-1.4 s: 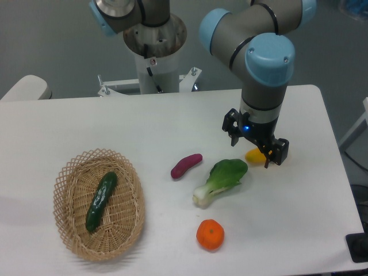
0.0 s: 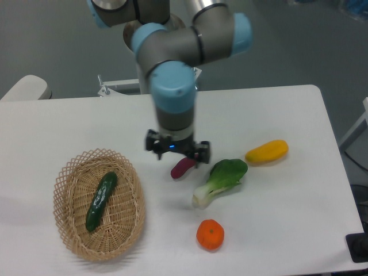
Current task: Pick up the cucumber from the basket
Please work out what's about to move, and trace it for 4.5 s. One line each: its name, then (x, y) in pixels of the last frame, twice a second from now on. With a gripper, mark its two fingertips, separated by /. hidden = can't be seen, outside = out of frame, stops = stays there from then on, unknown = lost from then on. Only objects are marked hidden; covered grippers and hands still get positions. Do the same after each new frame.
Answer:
green cucumber: (101, 201) (101, 201) (101, 201) (101, 201) (101, 201) (101, 203) (112, 206) (128, 209) (156, 208) (214, 189)
gripper: (197, 164)/(163, 157) (147, 182)/(114, 178) (125, 190)/(94, 184) (118, 195)/(88, 187) (116, 198)/(87, 190) (107, 199)/(97, 196) (102, 208)/(93, 205) (115, 212)/(105, 209) (163, 202)/(153, 198) (226, 185)/(216, 180)

